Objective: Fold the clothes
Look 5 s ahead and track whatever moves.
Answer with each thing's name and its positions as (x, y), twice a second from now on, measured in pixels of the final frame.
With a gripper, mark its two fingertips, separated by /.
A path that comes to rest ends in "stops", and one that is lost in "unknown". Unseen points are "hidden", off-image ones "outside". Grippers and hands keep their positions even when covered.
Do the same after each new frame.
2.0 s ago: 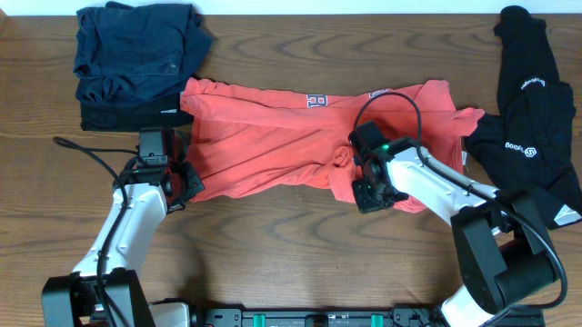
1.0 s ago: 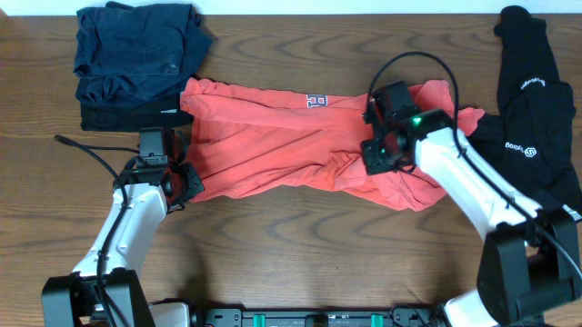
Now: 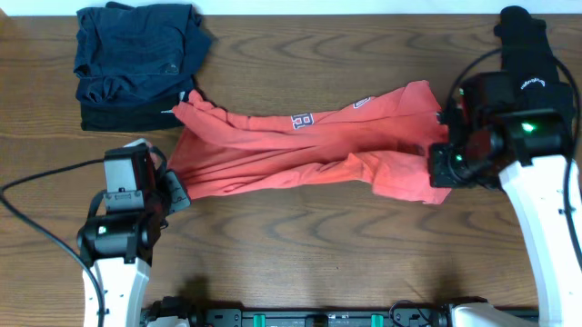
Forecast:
coral red T-shirt: (323, 146) (328, 147) (333, 148) (336, 149) (336, 149) (336, 149) (336, 149) (332, 151) (314, 153) (313, 151) (329, 150)
robot's left gripper: (166, 185)/(167, 185) (169, 174)/(169, 174) (175, 139)/(176, 139) (177, 138)/(183, 136) (168, 137)/(197, 128) (173, 148)/(209, 143) (183, 138)/(215, 136) (198, 146)/(199, 146) (162, 139)/(164, 139) (175, 130)/(177, 130) (242, 122)/(244, 122)
robot's right gripper: (440, 175)/(440, 175) (448, 152)/(448, 152) (442, 129)/(442, 129) (426, 134)/(439, 136) (422, 99)/(457, 99) (410, 103)/(452, 101) (408, 104)/(449, 102) (409, 105)/(448, 103) (412, 116)/(412, 116) (388, 145)/(388, 145) (387, 146)/(387, 146)

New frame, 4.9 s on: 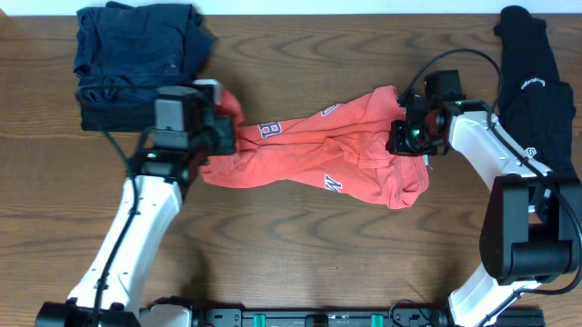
coral red T-shirt: (326, 150) (343, 149) (351, 151) (351, 151) (351, 151) (351, 151) (351, 151) (351, 151) (351, 151) (371, 152) (383, 146)
robot's left gripper: (230, 123)/(232, 123) (287, 122)/(288, 122) (295, 121)/(325, 124) (287, 126)/(324, 133) (253, 132)/(293, 139) (222, 134)/(264, 141) (212, 135)/(255, 142) (210, 136)/(253, 142) (208, 136)/(251, 142) (183, 137)/(227, 138) (176, 141)/(220, 141)
robot's right gripper: (387, 146)/(387, 146) (387, 146)/(387, 146) (387, 146)/(387, 146) (387, 147)/(387, 147) (403, 129)/(434, 134) (402, 133)/(440, 138) (395, 145)/(425, 150) (389, 151)/(411, 155) (403, 153)/(403, 153) (438, 160)/(438, 160) (435, 108)/(435, 108)

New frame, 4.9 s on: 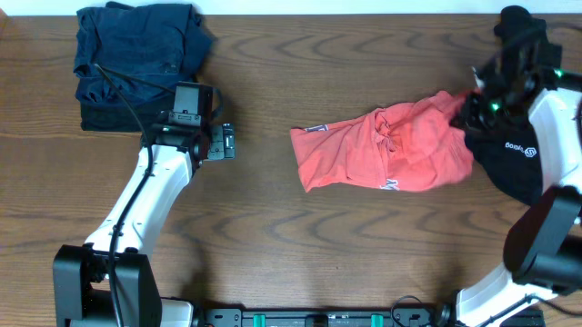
coral red T-shirt: (391, 147) (349, 142) (339, 146) (329, 151) (329, 151) (327, 155) (325, 161) (323, 167) (320, 164) (317, 162) (315, 159)
robot's left gripper: (177, 141)/(221, 141) (159, 143)/(204, 139) (150, 145)/(194, 139) stops
robot's right gripper: (450, 122)/(450, 122) (335, 124)/(335, 124) (299, 170)/(313, 163) (318, 143)/(344, 132) (342, 150)/(352, 146) (325, 182)/(325, 182) (300, 205)/(310, 198) (326, 150)/(345, 143) (335, 143)/(349, 136) (347, 135)/(347, 135) (317, 93)/(317, 93)

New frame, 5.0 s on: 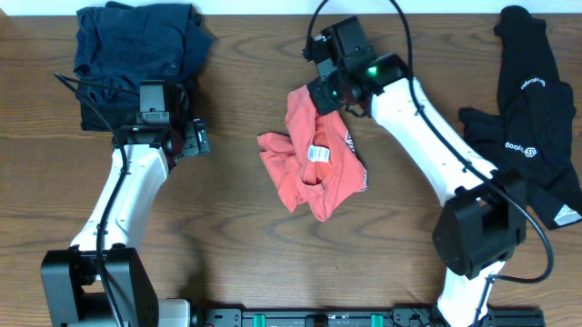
coral red T-shirt: (315, 159) (309, 167) (306, 169) (305, 171) stops
robot's left gripper: (150, 144)/(194, 138) (150, 144)/(194, 138) (150, 143)/(194, 137) (144, 145)/(189, 137) (139, 146)/(183, 138) (136, 147)/(180, 138) (160, 157)/(201, 147) (181, 163)/(221, 152) (198, 171)/(240, 160) (233, 176)/(268, 157) (253, 191)/(286, 172)
robot's right gripper: (317, 93)/(317, 93) (287, 134)/(288, 134) (289, 159)/(308, 146) (293, 175)/(301, 168) (288, 174)/(288, 174) (271, 196)/(287, 178) (319, 99)/(352, 83) (339, 94)/(377, 81) (366, 83)/(407, 74) (372, 82)/(416, 73) (374, 86)/(417, 77)

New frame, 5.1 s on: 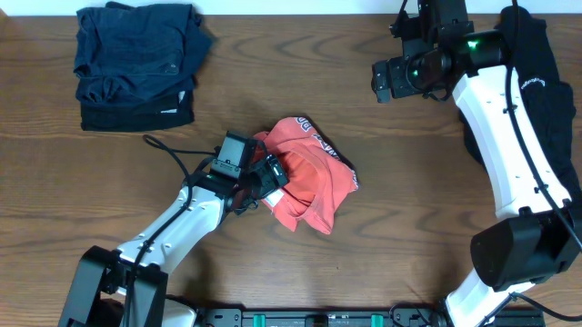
coral red T-shirt: (302, 173) (312, 174) (319, 163) (270, 122) (217, 54) (155, 9) (109, 3) (129, 2) (141, 16) (141, 22) (141, 23)
robot's left gripper: (253, 192)/(286, 173) (274, 193)/(300, 179) (295, 170)/(297, 169) (254, 118)/(255, 117) (194, 54)/(195, 53) outside (94, 1)/outside outside (134, 54)/(135, 35) (107, 52)/(124, 19) outside

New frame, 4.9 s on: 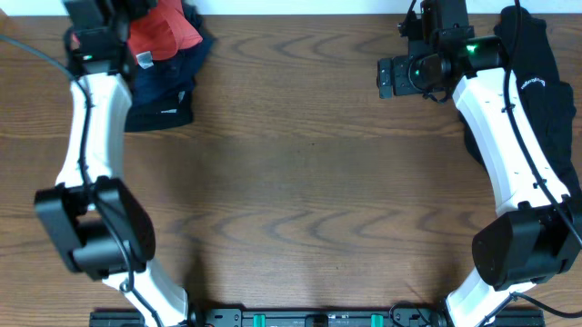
robot's left gripper: outside (101, 3)/outside (103, 35)/(143, 27) (100, 38)/(141, 30) (67, 39)/(117, 22) (80, 54)/(129, 37) stops
robot's right gripper: (379, 81)/(423, 77) (378, 93)/(420, 88) (377, 91)/(419, 87) (375, 80)/(419, 75) (394, 39)/(446, 31) (405, 33)/(464, 24) (389, 58)/(442, 50) (425, 57)/(487, 48) (418, 153)/(471, 146) (412, 182)/(462, 175) (414, 186)/(463, 179)

